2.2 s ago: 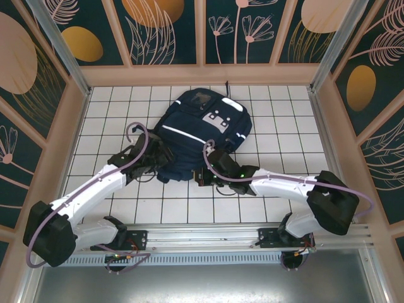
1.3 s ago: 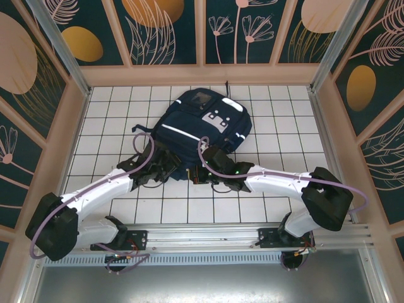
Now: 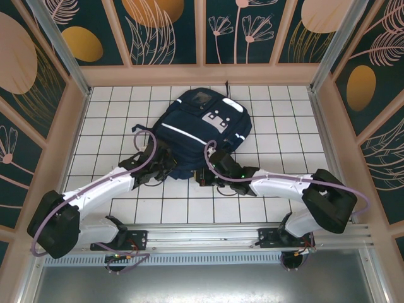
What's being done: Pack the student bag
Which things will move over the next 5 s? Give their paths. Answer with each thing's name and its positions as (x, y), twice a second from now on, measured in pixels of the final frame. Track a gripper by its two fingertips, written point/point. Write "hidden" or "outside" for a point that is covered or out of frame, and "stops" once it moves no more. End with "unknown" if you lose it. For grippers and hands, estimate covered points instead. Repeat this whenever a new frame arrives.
left gripper: (173, 162)/(170, 166) (171, 157)/(169, 162) (170, 151)/(168, 155) (171, 154)/(168, 158) (171, 156)/(168, 160) (171, 157)/(169, 161) (171, 157)/(168, 161) (169, 156)/(166, 160) stops
right gripper: (192, 171)/(193, 174) (192, 167)/(193, 171) (183, 163)/(184, 166) (182, 164)/(183, 168) (181, 166)/(182, 169) (185, 167)/(186, 170) (191, 166)/(192, 169) (198, 164)/(199, 167) (203, 162)/(203, 166) (206, 161)/(205, 166) (208, 160)/(207, 166)

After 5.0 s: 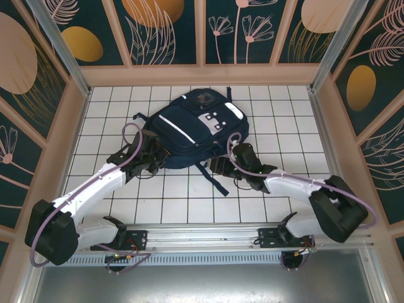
navy blue backpack: (194, 128) (199, 137) (206, 143) stops
left gripper: (167, 155)/(164, 158) (196, 171)/(194, 175) (233, 179)/(231, 183) (203, 171)/(210, 172) (156, 160)/(175, 157) (110, 149)/(140, 142) (100, 145)/(133, 138) stops
right gripper: (208, 160)/(207, 166) (237, 156)/(236, 161) (257, 151)/(255, 156) (265, 149)/(272, 155) (271, 148)/(290, 155) (278, 146)/(308, 156) (277, 142)/(309, 151) (274, 137)/(306, 145) (272, 137)/(304, 142) stops

